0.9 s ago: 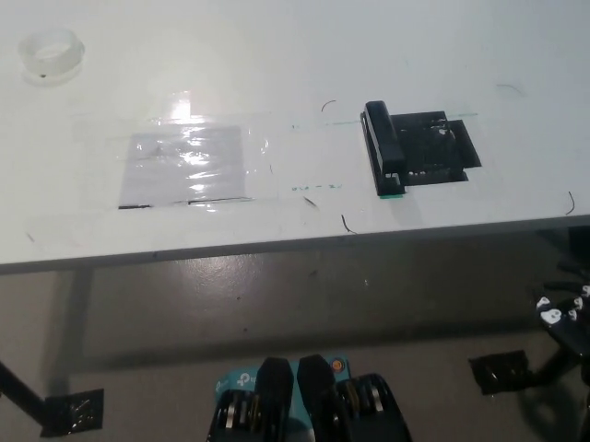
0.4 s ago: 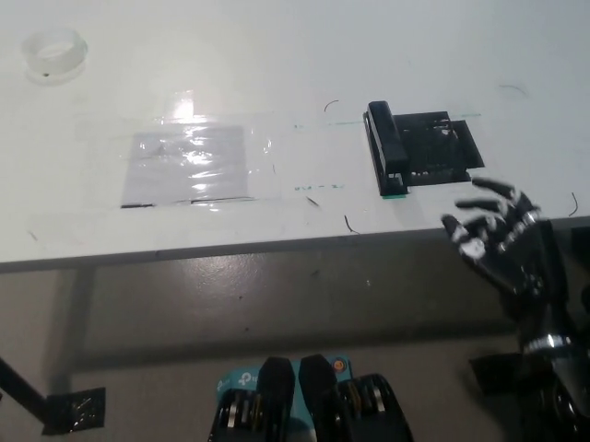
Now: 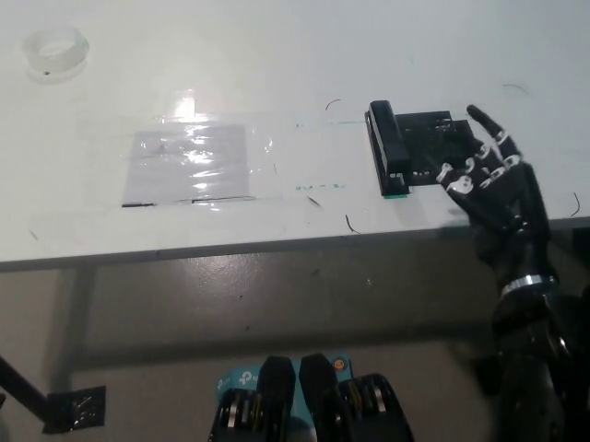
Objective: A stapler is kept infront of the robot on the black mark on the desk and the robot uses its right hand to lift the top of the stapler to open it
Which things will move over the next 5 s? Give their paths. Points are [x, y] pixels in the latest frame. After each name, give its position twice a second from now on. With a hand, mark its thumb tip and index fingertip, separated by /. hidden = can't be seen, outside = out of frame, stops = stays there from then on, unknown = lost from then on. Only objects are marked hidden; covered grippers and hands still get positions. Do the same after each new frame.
right robot hand: [446, 166]/[469, 108] [436, 186]/[441, 143] [444, 182]/[426, 150] [434, 175]/[417, 146] [426, 184]/[407, 157] [416, 176]/[398, 148] [407, 162]/[391, 135] [407, 161]/[390, 134] [401, 155]/[383, 128] [406, 102]/[386, 81] [421, 0]/[396, 0]
left robot hand: [0, 420]/[4, 397] [0, 424]/[7, 399] [0, 424]/[7, 399] [0, 424]/[8, 399] [0, 424]/[9, 399] [0, 428]/[12, 403] [0, 437]/[14, 413] [0, 440]/[17, 417] [0, 440]/[14, 424] [1, 432]/[18, 433] [0, 440]/[11, 435]

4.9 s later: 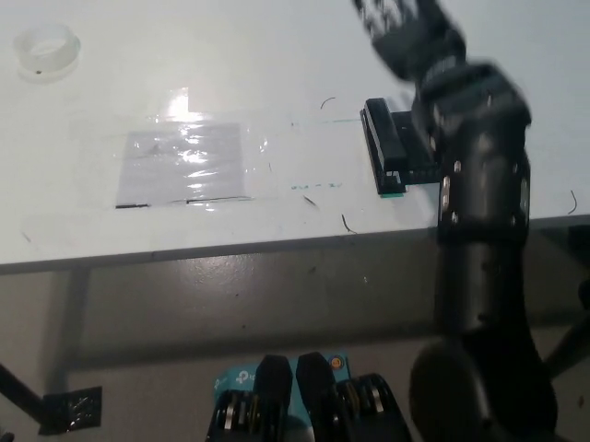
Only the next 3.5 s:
right robot hand: [419, 0]/[395, 0] [427, 0]/[403, 0] [483, 81]/[473, 54] [531, 197]/[545, 167] [523, 280]/[536, 266] [535, 309]/[546, 293] [557, 297]/[562, 277] [560, 294]/[564, 272]
left robot hand: [0, 440]/[11, 436] [0, 440]/[10, 434] [0, 440]/[7, 432] [0, 440]/[4, 428] [0, 440]/[5, 425] [0, 440]/[6, 421] [0, 435]/[1, 413] [0, 433]/[0, 410]

